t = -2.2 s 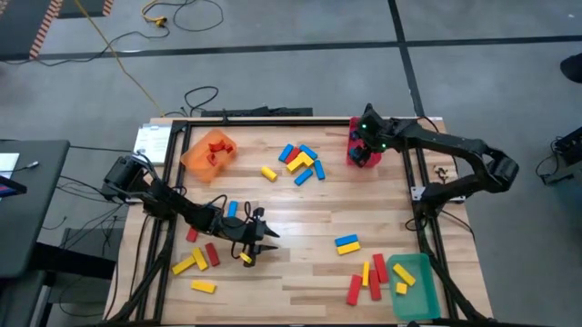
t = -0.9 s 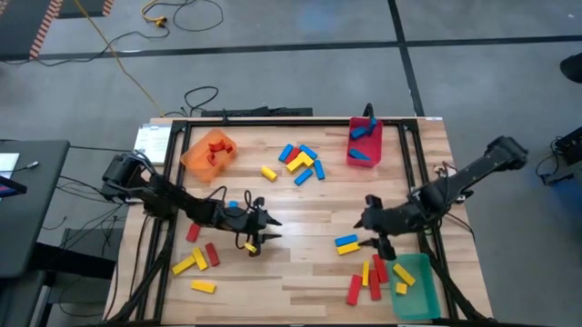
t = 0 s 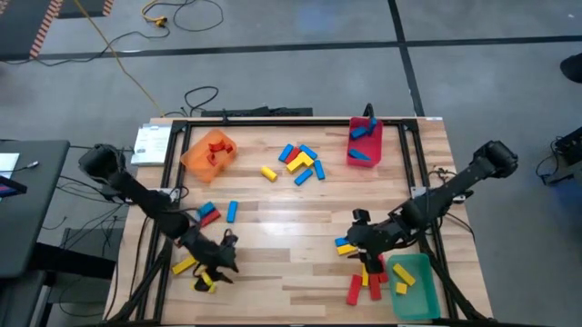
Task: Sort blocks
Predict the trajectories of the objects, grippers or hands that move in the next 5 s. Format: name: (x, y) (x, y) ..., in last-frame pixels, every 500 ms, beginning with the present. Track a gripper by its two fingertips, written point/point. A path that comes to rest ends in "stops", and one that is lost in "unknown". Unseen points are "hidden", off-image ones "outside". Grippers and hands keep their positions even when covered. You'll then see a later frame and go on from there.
yellow block: (204, 286) (204, 286) (205, 287) (207, 287) (214, 282) (266, 266) (288, 256) (296, 251) (301, 251) (304, 253) (307, 259)
robot's left gripper: (238, 274)/(233, 283) (219, 281)/(214, 292) (200, 284)/(196, 295) (199, 282)/(196, 293) (205, 277)/(203, 283) (264, 258)/(262, 264) (294, 256)/(290, 262) (296, 250)/(292, 255) (302, 249)/(298, 254) stops
robot's right gripper: (349, 258)/(345, 241) (344, 256)/(342, 238) (344, 256)/(341, 238) (343, 256)/(340, 239) (343, 257)/(340, 239) (336, 267)/(330, 248) (321, 268)/(314, 250) (311, 266)/(304, 248) (307, 262)/(302, 249) (307, 262)/(304, 254) (308, 264)/(306, 259)

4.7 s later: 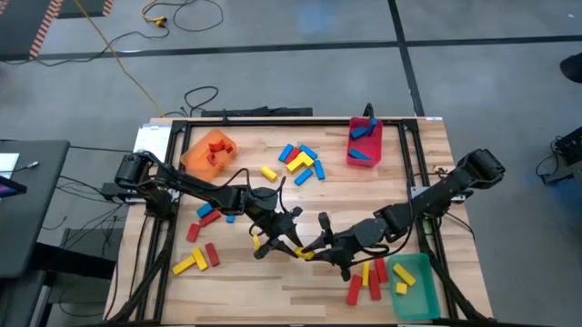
yellow block: (305, 253) (308, 263) hidden hidden hidden hidden hidden (404, 303) stops
robot's left gripper: (304, 247)/(299, 253) (307, 239)/(299, 249) (298, 242)/(290, 253) (298, 249)/(290, 261) (301, 254)/(294, 266) (275, 242)/(270, 254) (244, 240)/(240, 252) (232, 242)/(229, 255) (226, 232)/(224, 245) (217, 239)/(216, 253) (209, 245)/(206, 258)
robot's right gripper: (307, 261)/(304, 255) (311, 269)/(308, 264) (345, 274)/(343, 269) (392, 272)/(392, 267) (407, 281)/(407, 276) (403, 287)/(404, 282) (404, 289)/(405, 283) (403, 288)/(407, 275) (399, 277)/(402, 264) (388, 268)/(390, 255) (377, 265)/(378, 251)

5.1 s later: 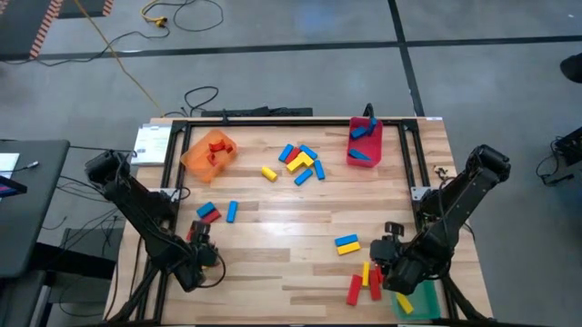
red block: (212, 254) (212, 254) (220, 253) (220, 254) (224, 239) (228, 223) (230, 205) (223, 177) (217, 151) hidden hidden
robot's left gripper: (208, 244)/(205, 257) (212, 241)/(205, 252) (214, 247)/(206, 257) (219, 247)/(214, 256) (225, 247)/(223, 250) (234, 231)/(233, 234) (228, 202)/(228, 205) (221, 178)/(222, 181) (213, 160)/(215, 163) (204, 155)/(206, 158) (203, 157)/(205, 160)
robot's right gripper: (376, 264)/(377, 250) (372, 262)/(373, 248) (370, 261)/(371, 247) (370, 261)/(371, 247) (369, 260)/(370, 246) (368, 260)/(369, 245) (367, 258)/(368, 243) (365, 256)/(366, 241) (360, 249)/(361, 234) stops

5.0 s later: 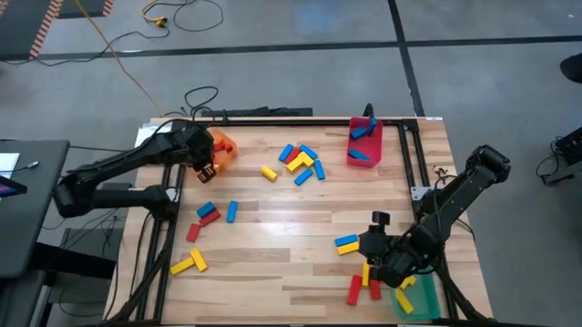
robot's left gripper: (203, 157)/(205, 160) (204, 157)/(207, 161) (202, 154)/(208, 162) (206, 149)/(212, 157) (219, 155)/(223, 164) (230, 186)/(232, 196) (243, 214)/(242, 226) (246, 234)/(242, 246) (253, 243)/(249, 255) stops
robot's right gripper: (358, 250)/(359, 236) (357, 250)/(359, 235) (357, 250)/(358, 235) (357, 250)/(358, 235) (356, 247)/(357, 233) (352, 240)/(353, 226) (350, 241)/(350, 227) (346, 243)/(345, 230) (344, 245)/(344, 233) (341, 247)/(341, 235) (339, 237)/(339, 227)

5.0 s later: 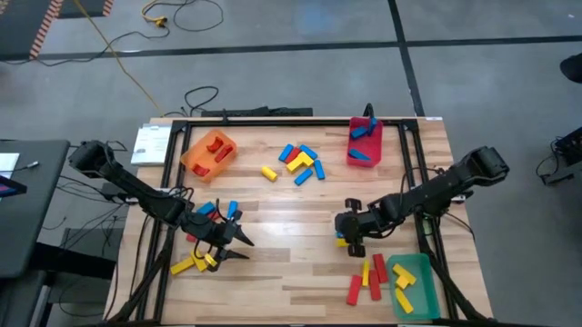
blue block: (346, 234) (344, 234) hidden hidden hidden hidden (345, 230) (352, 201) (360, 172) (367, 144) hidden
robot's left gripper: (254, 246)/(250, 258) (254, 246)/(250, 258) (254, 246)/(250, 258) (254, 246)/(249, 258) (254, 245)/(250, 257) (254, 245)/(250, 257) (255, 242)/(251, 254) (257, 238)/(254, 249) (268, 246)/(265, 258) (272, 248)/(269, 260) (272, 248)/(269, 260)
robot's right gripper: (339, 237)/(339, 227) (341, 239)/(341, 229) (337, 227)/(338, 218) (344, 233)/(345, 222) (350, 234)/(352, 220) (361, 241)/(363, 227) (350, 232)/(351, 230) (337, 180)/(338, 178) (368, 140)/(371, 139) (367, 154)/(370, 152) (364, 158)/(371, 153)

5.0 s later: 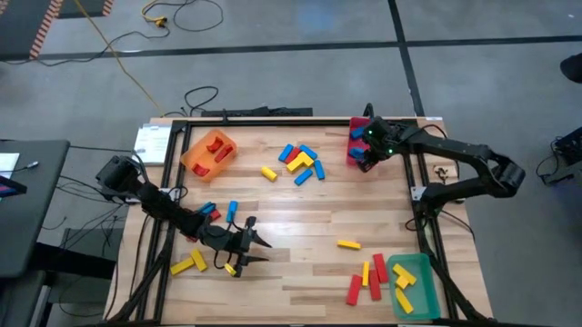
robot's left gripper: (272, 248)/(269, 260) (272, 248)/(269, 260) (272, 248)/(269, 260) (273, 245)/(271, 257) (275, 240)/(273, 251) (277, 234)/(275, 245) (252, 210)/(253, 221) (226, 209)/(230, 218) (215, 219)/(218, 228) (224, 215)/(229, 224) (226, 217)/(231, 226)
robot's right gripper: (364, 158)/(371, 153) (359, 155)/(367, 148) (349, 188)/(352, 178) (350, 235)/(348, 222) (346, 253)/(344, 240) (334, 259)/(333, 247) (322, 258)/(321, 246) (318, 260)/(316, 248) (319, 262)/(317, 249) (318, 262)/(316, 250) (314, 252)/(313, 239)

